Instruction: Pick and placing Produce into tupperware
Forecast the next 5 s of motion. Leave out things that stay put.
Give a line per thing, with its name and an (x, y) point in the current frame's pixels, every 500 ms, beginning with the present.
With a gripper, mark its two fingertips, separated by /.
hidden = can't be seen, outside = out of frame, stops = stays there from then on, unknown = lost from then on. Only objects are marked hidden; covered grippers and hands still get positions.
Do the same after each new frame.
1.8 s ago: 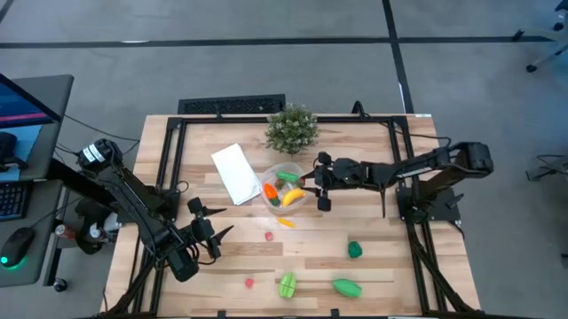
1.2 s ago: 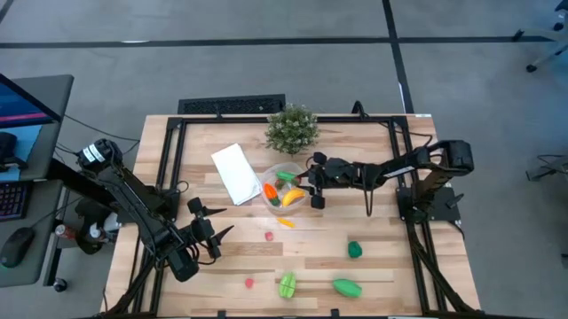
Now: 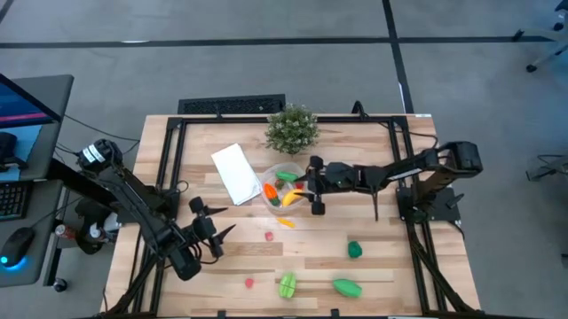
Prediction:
robot's left gripper: (229, 209)/(236, 224) (235, 209)/(241, 224) (239, 219)/(244, 235) (242, 245)/(241, 261) (250, 259)/(248, 275) (251, 268)/(248, 285) (252, 272)/(249, 288) (252, 276)/(249, 293) (254, 278)/(251, 294) (254, 279)/(253, 288) (257, 275)/(256, 283)
robot's right gripper: (294, 193)/(293, 182) (306, 211)/(304, 199) (318, 236)/(314, 225) (324, 248)/(319, 238) stops

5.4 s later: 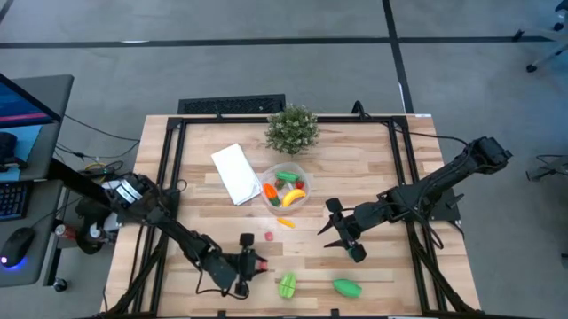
pink toy fruit piece: (263, 265) (272, 230) (275, 199) (278, 175) (275, 178) stops
robot's left gripper: (269, 262)/(268, 269) (277, 226)/(278, 233) (286, 191)/(286, 197) (282, 173)/(283, 179) (278, 176)/(279, 182) (277, 173)/(279, 182) (278, 185)/(278, 197) (265, 200)/(263, 213) (249, 202)/(249, 215) (240, 207)/(240, 221) (240, 216)/(238, 230)
robot's right gripper: (323, 246)/(318, 235) (324, 246)/(319, 235) (327, 245)/(322, 235) (327, 245)/(322, 235) (327, 245)/(322, 235) (327, 245)/(322, 235) (327, 237)/(324, 226) (341, 235)/(341, 224) (343, 240)/(346, 231) (347, 233)/(351, 229) (357, 239)/(362, 238)

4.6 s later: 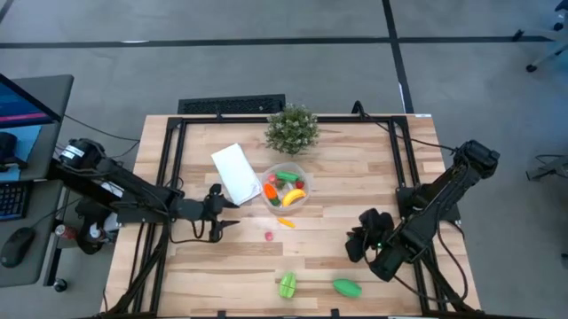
robot's left gripper: (240, 208)/(240, 222) (239, 217)/(237, 231) (238, 222)/(235, 236) (237, 225)/(234, 239) (237, 225)/(234, 239) (237, 225)/(234, 240) stops
robot's right gripper: (348, 232)/(352, 229) (355, 241)/(360, 240) (355, 247)/(360, 244) (346, 250)/(360, 243) (349, 251)/(366, 244) (349, 254)/(365, 246) (351, 247)/(369, 241) (350, 250)/(367, 245) (349, 251)/(365, 245) (348, 252)/(363, 246) (349, 252)/(362, 248)

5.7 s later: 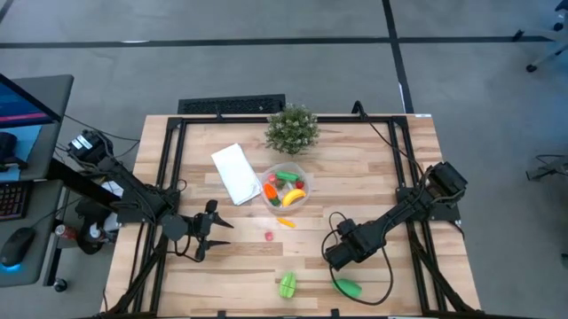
robot's left gripper: (234, 229)/(231, 243) (234, 229)/(231, 243) (234, 229)/(231, 243) (234, 226)/(232, 241) (234, 221)/(234, 235) (234, 213)/(235, 227) (233, 207)/(236, 221) (234, 207)/(236, 220) (234, 207)/(236, 220) (233, 206)/(236, 220) (238, 213)/(238, 228)
robot's right gripper: (348, 253)/(359, 248) (346, 253)/(356, 248) (322, 241)/(331, 235) (301, 215)/(308, 206) (289, 191)/(295, 181) (284, 180)/(290, 171) (285, 176)/(291, 167) (285, 179)/(291, 169) (285, 181)/(291, 171) (288, 191)/(293, 179) (316, 211)/(320, 197)

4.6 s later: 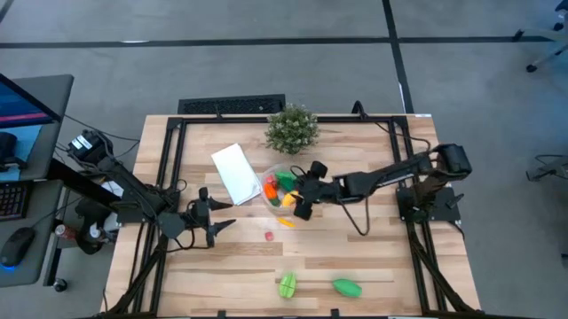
pink toy fruit piece: (269, 236) (269, 236) (269, 236) (269, 236) (269, 236) (269, 236) (269, 236) (269, 235) (269, 235) (270, 234) (274, 222)
robot's left gripper: (234, 207)/(236, 220) (239, 214)/(239, 229) (248, 221)/(247, 236) (264, 228)/(264, 243) (271, 230)/(271, 243) (271, 230)/(271, 243) (272, 230)/(272, 243) (271, 230)/(272, 241) (272, 231)/(272, 239) (273, 232)/(273, 239) (276, 219)/(277, 226)
robot's right gripper: (291, 193)/(296, 181) (323, 214)/(327, 200) (345, 228)/(351, 214) (353, 235)/(358, 221) stops

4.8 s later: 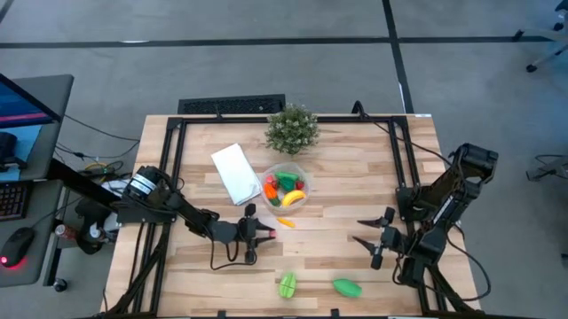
pink toy fruit piece: (272, 234) (275, 204) (275, 188) (272, 180) (266, 182) stops
robot's left gripper: (275, 231)/(276, 237) (278, 199)/(280, 205) (275, 179)/(278, 184) (274, 177)/(277, 182) (273, 175)/(278, 185) (278, 196)/(279, 209) (263, 238)/(258, 252) (252, 235)/(250, 249) stops
robot's right gripper: (353, 236)/(357, 222) (353, 236)/(357, 222) (353, 236)/(357, 222) (353, 236)/(357, 222) (353, 236)/(357, 222) (339, 237)/(343, 224) (316, 234)/(319, 220) (297, 232)/(301, 218) (288, 230)/(292, 217) (291, 227)/(294, 218) (291, 224)/(293, 220)

